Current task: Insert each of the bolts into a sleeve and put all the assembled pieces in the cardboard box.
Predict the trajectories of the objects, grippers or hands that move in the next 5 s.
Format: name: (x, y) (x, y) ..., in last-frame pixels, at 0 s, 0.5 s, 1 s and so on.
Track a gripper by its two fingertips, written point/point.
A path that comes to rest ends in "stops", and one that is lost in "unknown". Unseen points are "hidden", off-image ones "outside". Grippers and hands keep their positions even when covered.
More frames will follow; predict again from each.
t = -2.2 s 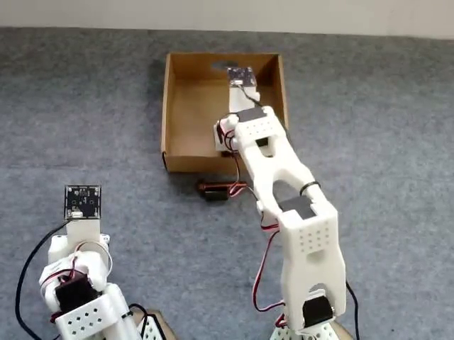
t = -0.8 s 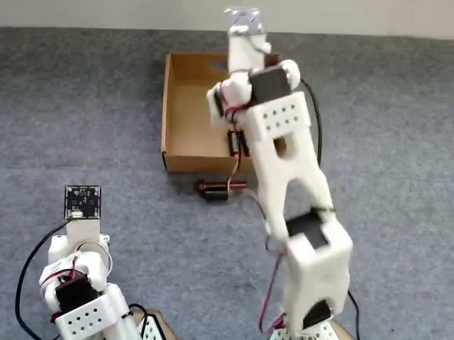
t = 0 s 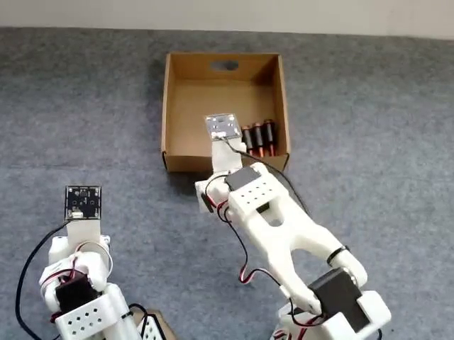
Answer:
right gripper: (214, 197)/(231, 193) (204, 207)/(219, 200) (210, 202)/(226, 198) (222, 213)/(237, 206) (231, 222)/(244, 212) (235, 226)/(245, 212) (237, 230)/(245, 213) (230, 226)/(239, 210) (219, 214)/(234, 203) (212, 204)/(230, 194) (210, 196)/(231, 189)

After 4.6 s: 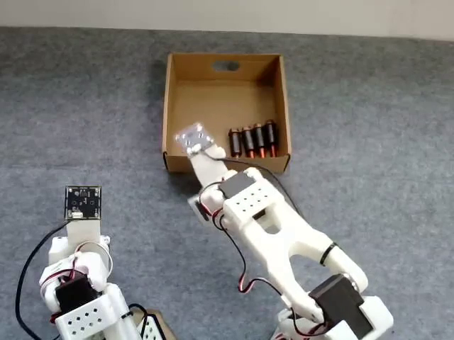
left gripper: (92, 244)/(87, 244) (92, 244)/(87, 244) (92, 244)/(87, 244) (92, 244)/(87, 244) (92, 244)/(87, 244) (92, 244)/(87, 244) (92, 244)/(87, 244) (92, 244)/(87, 244) (92, 244)/(87, 244) (87, 227)/(73, 224) (96, 200)/(71, 194)
right gripper: (211, 203)/(229, 193) (210, 194)/(231, 188) (213, 202)/(232, 196) (221, 211)/(238, 206) (234, 228)/(250, 220) (244, 242)/(256, 232) (243, 240)/(253, 232) (243, 228)/(254, 220) (256, 202)/(268, 197) (274, 196)/(288, 195) (277, 195)/(292, 195)

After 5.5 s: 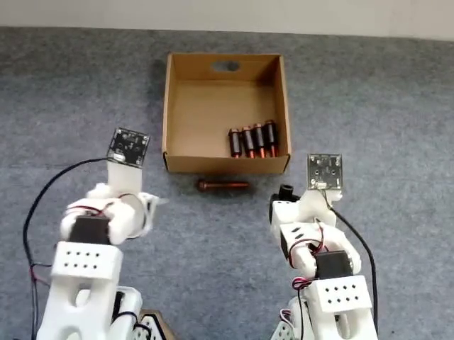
copper-coloured bolt: (223, 186) (223, 186) (223, 186) (223, 186) (212, 189) (201, 193) (157, 192) (157, 191) (157, 191) (159, 189) (159, 186)
left gripper: (138, 200)/(113, 194) (175, 196)/(150, 191) (202, 191)/(180, 186) (204, 191)/(184, 183) (195, 191)/(180, 181) (186, 190)/(176, 180) (145, 188)/(136, 176) (140, 188)/(136, 174) (146, 186)/(127, 184) (152, 183)/(131, 190) (155, 183)/(137, 189)

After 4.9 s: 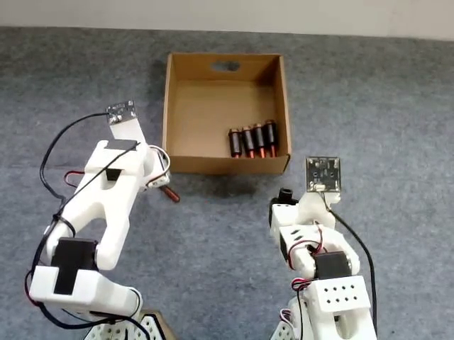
copper-coloured bolt: (161, 185) (152, 191) (140, 201) (158, 214) (166, 219) (167, 219) hidden hidden hidden (250, 130) (266, 115)
black sleeve: (284, 198) (284, 198) (284, 198) (284, 198) (284, 198) (284, 198) (283, 194) (281, 188) (279, 181) (275, 175) (278, 159)
left gripper: (155, 181)/(136, 188) (157, 190)/(143, 193) (146, 200)/(133, 200) (163, 210)/(150, 209) (174, 209)/(161, 206) (175, 209)/(165, 206) (177, 197)/(168, 195) (179, 179)/(169, 177) (182, 161)/(171, 159) (256, 135)/(244, 130) (272, 121)/(260, 113)
right gripper: (277, 200)/(292, 200) (277, 200)/(292, 200) (277, 200)/(292, 200) (277, 200)/(292, 200) (277, 200)/(292, 200) (277, 200)/(292, 200) (275, 196)/(290, 195) (273, 189)/(288, 187) (270, 183)/(287, 179) (265, 175)/(282, 174) (270, 162)/(286, 157)

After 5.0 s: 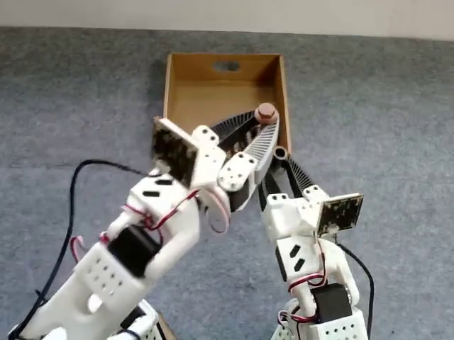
copper-coloured bolt: (266, 115) (271, 116) (276, 117) (276, 121) (271, 131) (265, 141) (262, 153) (259, 165) (253, 163) (245, 151) (236, 139)
black sleeve: (278, 159) hidden hidden hidden hidden hidden hidden (258, 178) (253, 170) (244, 155) (236, 140)
left gripper: (272, 121)/(260, 113) (277, 122)/(265, 114) (282, 123)/(270, 115) (283, 127)/(271, 119) (277, 136)/(265, 129) (261, 145)/(249, 139) (206, 155)/(195, 152) (151, 166)/(141, 165) (123, 183)/(114, 183) (113, 205)/(106, 206) (103, 226)/(97, 228)
right gripper: (270, 162)/(286, 157) (268, 164)/(284, 161) (266, 167)/(282, 164) (264, 168)/(280, 167) (261, 169)/(277, 167) (257, 170)/(274, 168) (254, 173)/(271, 170) (250, 175)/(268, 172) (244, 167)/(261, 165) (237, 153)/(253, 151) (230, 139)/(244, 137)

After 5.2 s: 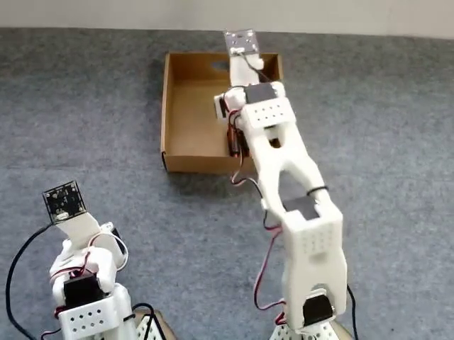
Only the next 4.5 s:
copper-coloured bolt: (233, 135) (228, 136) (223, 138) stops
black sleeve: (233, 135) (228, 134) (222, 133) stops
left gripper: (99, 235)/(94, 237) (99, 235)/(94, 237) (99, 235)/(94, 237) (99, 235)/(94, 237) (99, 235)/(94, 237) (99, 235)/(94, 237) (99, 235)/(94, 237) (100, 236)/(94, 238) (106, 240)/(101, 242) (115, 242)/(109, 244)
right gripper: (228, 134)/(240, 132) (222, 134)/(235, 132) (217, 135)/(230, 132) (215, 132)/(230, 129) (225, 119)/(241, 116) (251, 109)/(269, 106) (282, 122)/(304, 120) (278, 192)/(291, 190) (280, 217)/(287, 215) (278, 227)/(284, 226)

